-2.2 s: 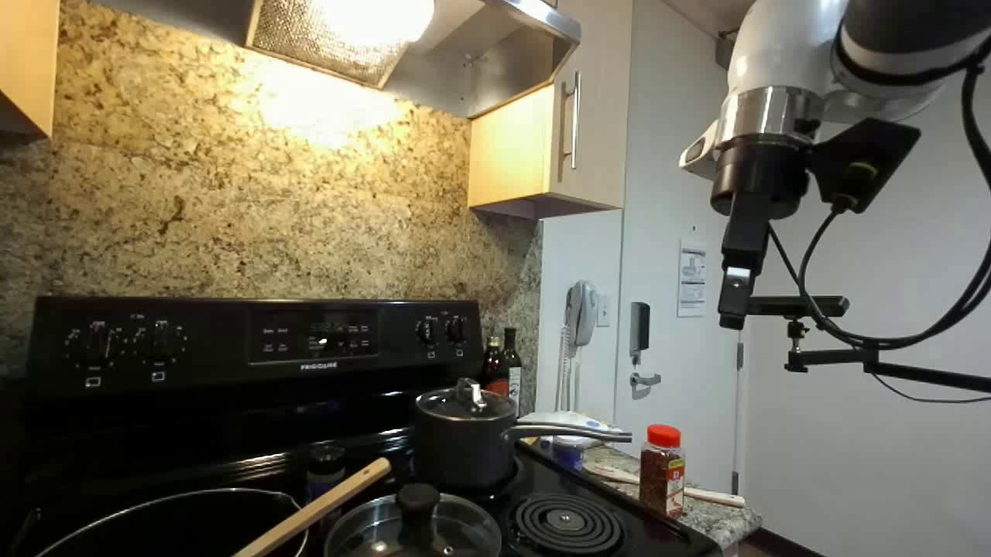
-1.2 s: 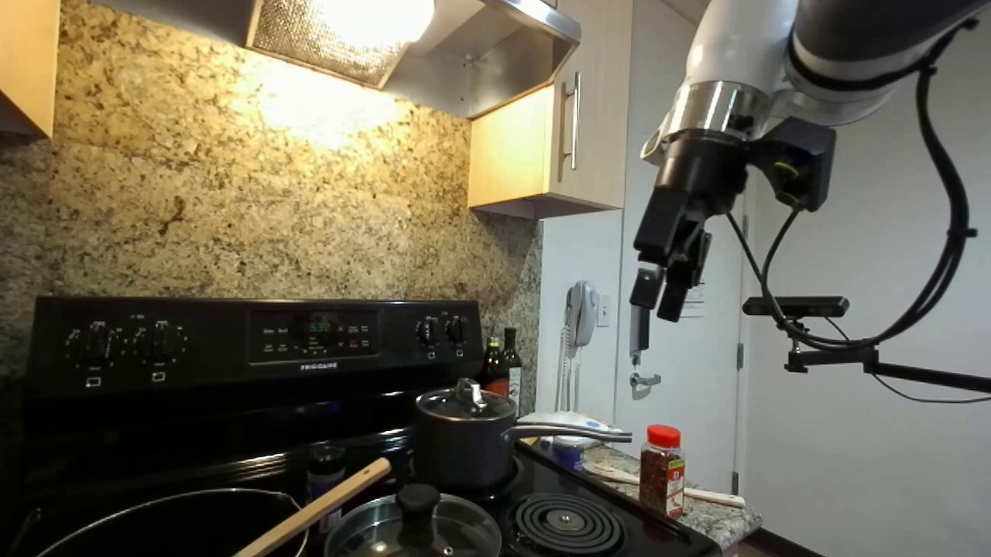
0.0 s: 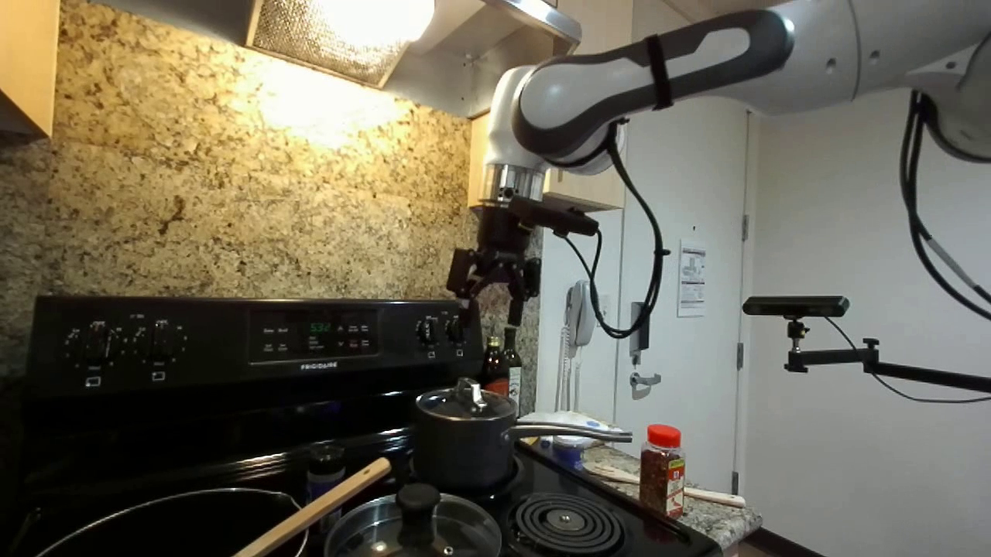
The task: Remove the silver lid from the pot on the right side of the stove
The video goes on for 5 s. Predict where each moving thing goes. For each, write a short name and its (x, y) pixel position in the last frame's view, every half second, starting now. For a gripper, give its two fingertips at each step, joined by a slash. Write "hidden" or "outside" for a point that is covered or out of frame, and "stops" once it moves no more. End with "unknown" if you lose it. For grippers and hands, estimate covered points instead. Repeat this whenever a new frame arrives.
gripper: (513, 325)/(466, 327) (497, 334)/(450, 336) (508, 338)/(462, 339) (505, 346)/(460, 348) (502, 346)/(457, 349) (495, 346)/(448, 346) (491, 341)/(445, 341) (495, 341)/(450, 343) (496, 342)/(451, 344) (496, 343)/(451, 345) (493, 366)/(448, 370)

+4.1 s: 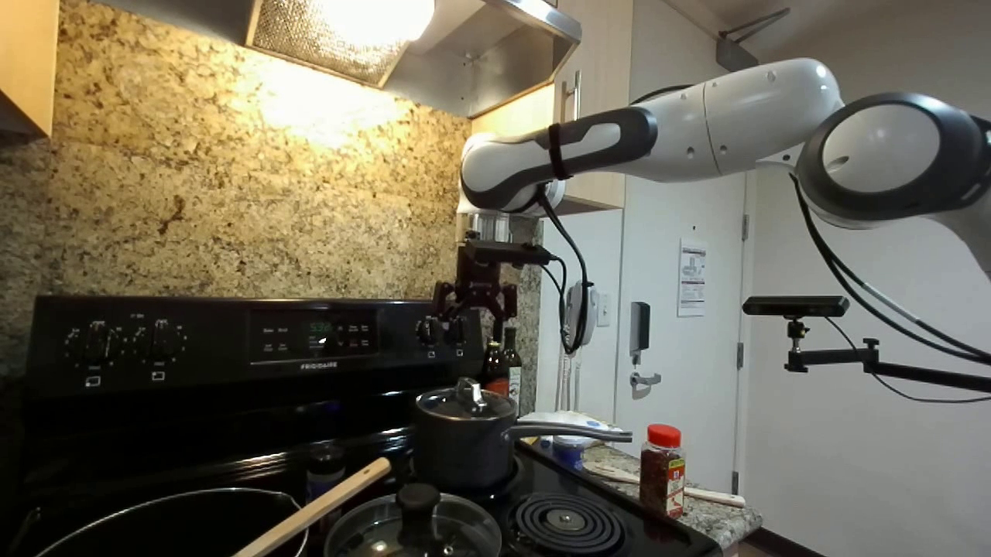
glass lid with silver handle: (466, 404) (466, 404) (466, 404) (466, 404) (468, 402) (466, 394) (465, 385) (469, 395) (474, 408) (478, 421) (478, 418)
gripper: (496, 342)/(451, 344) (496, 346)/(451, 348) (494, 373)/(449, 378) (492, 388)/(455, 392) (480, 395)/(464, 397) (475, 396)/(466, 397) (475, 381)/(465, 382) (477, 366)/(468, 367) (484, 388)/(475, 390) (487, 410)/(479, 413) (486, 410)/(478, 413)

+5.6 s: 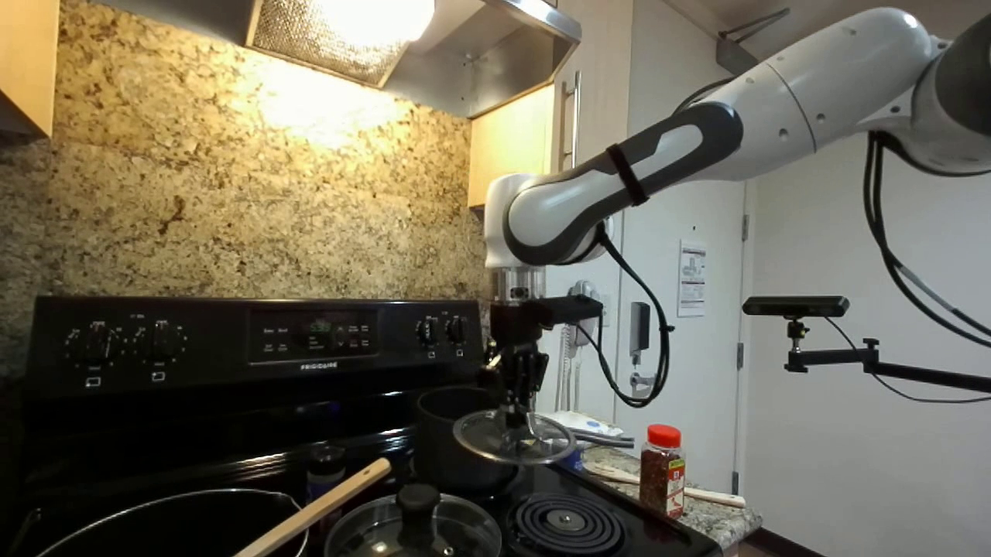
glass lid with silver handle: (514, 435) (553, 462) (572, 481) (572, 505) (559, 515) (558, 515) (561, 517) stops
gripper: (521, 423)/(513, 427) (561, 452)/(554, 456) (579, 466)/(572, 471) (581, 494)/(573, 499) (561, 499)/(553, 504) (563, 499)/(555, 504) (566, 501)/(558, 505) (574, 505)/(562, 512) (587, 496)/(558, 514) (588, 465)/(554, 488) (607, 398)/(572, 411)

